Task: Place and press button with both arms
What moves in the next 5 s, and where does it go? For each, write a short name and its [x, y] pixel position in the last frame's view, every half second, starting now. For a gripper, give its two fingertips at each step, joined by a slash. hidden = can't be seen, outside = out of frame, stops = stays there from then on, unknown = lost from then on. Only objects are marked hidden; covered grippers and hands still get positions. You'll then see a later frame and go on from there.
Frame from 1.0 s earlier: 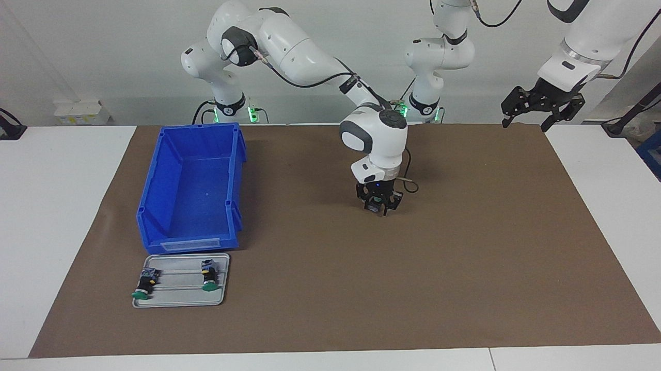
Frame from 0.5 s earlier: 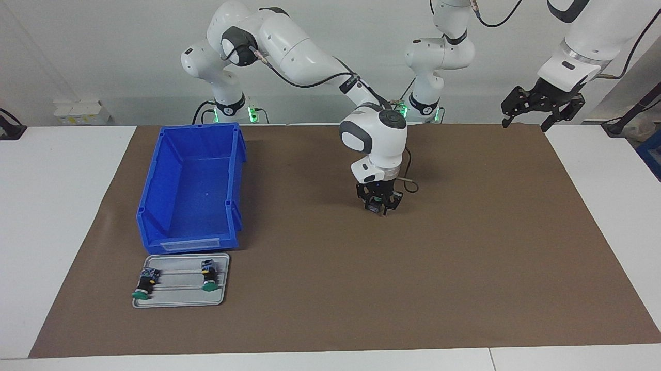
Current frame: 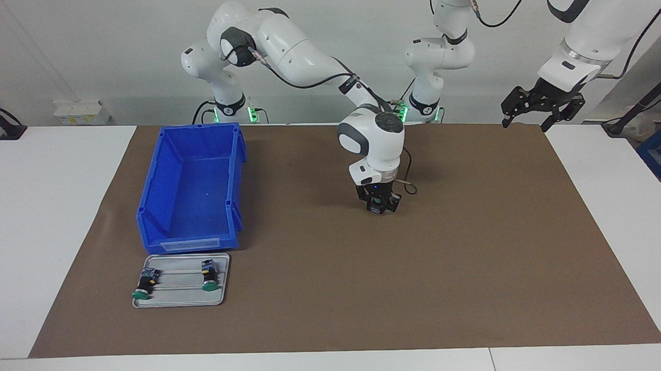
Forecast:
green-capped push button: [377, 205] [356, 206] [335, 207] [303, 204] [232, 191] [192, 188] [190, 198] [190, 207] [195, 213] stops
robot's right gripper: [369, 209]/[382, 214] [365, 216]/[377, 222] [347, 220]/[360, 226] [280, 201]/[295, 206] [213, 195]/[229, 199] [183, 193]/[198, 196] [176, 201]/[191, 203] [184, 214]/[198, 216] [189, 222]/[202, 224] [192, 223]/[206, 224] [186, 223]/[208, 225]

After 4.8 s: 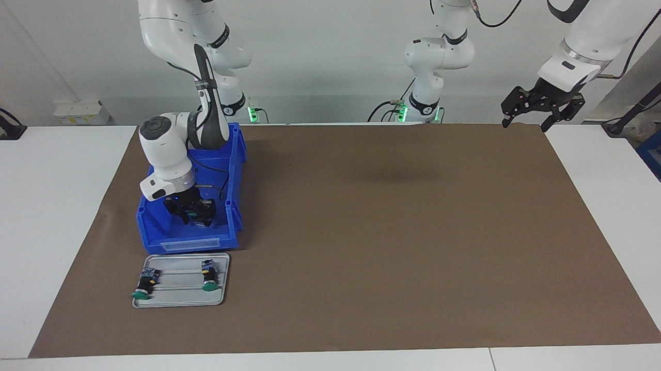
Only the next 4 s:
robot's right gripper: [188, 222]/[209, 224] [182, 220]/[205, 223] [163, 201]/[190, 203] [151, 171]/[180, 173] [141, 153]/[176, 156] stops

